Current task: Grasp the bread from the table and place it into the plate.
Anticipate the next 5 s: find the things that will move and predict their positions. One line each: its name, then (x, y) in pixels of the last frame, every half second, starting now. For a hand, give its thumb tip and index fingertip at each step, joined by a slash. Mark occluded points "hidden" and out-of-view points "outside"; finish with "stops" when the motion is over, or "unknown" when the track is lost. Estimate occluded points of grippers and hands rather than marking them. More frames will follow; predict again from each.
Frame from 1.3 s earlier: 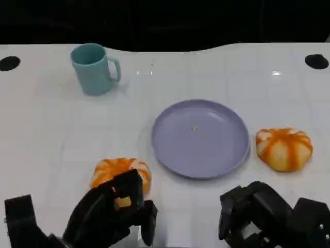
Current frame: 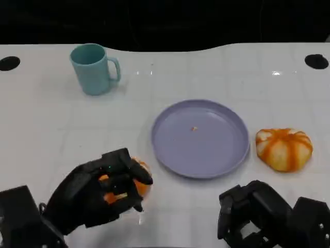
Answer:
orange striped bread roll: (121, 181) (121, 181) (121, 181) (121, 181) (121, 181) (123, 182) (126, 176) (127, 158) (133, 137) (165, 116) (185, 113)
left robot hand: (141, 199)/(152, 182) (133, 204)/(147, 147) (121, 209)/(141, 142) (124, 212)/(143, 147) (120, 209)/(138, 154) (124, 202)/(140, 164) (127, 196)/(139, 165) (122, 181)/(136, 154) (123, 163)/(138, 141) (153, 145)/(168, 122) (173, 141)/(188, 119)
right robot hand: (230, 240)/(220, 238) (229, 240)/(218, 238) (229, 240)/(218, 237) (228, 240)/(217, 238) (227, 241)/(215, 239) (227, 244)/(215, 243) (227, 244)/(216, 243) (227, 246)/(216, 245) stops

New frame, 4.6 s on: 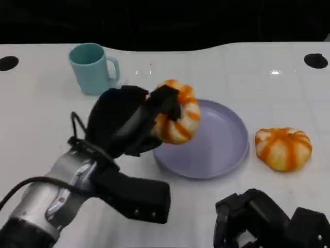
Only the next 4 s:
orange striped bread roll: (173, 112) (188, 114) (201, 140) (199, 147) (199, 151) stops
left robot hand: (160, 142)/(176, 118) (176, 141)/(191, 119) (182, 152)/(207, 121) (186, 150)/(207, 117) (181, 158)/(195, 130) (163, 179)/(167, 171) (149, 197)/(156, 223) (147, 208)/(154, 238) (146, 209)/(152, 239)

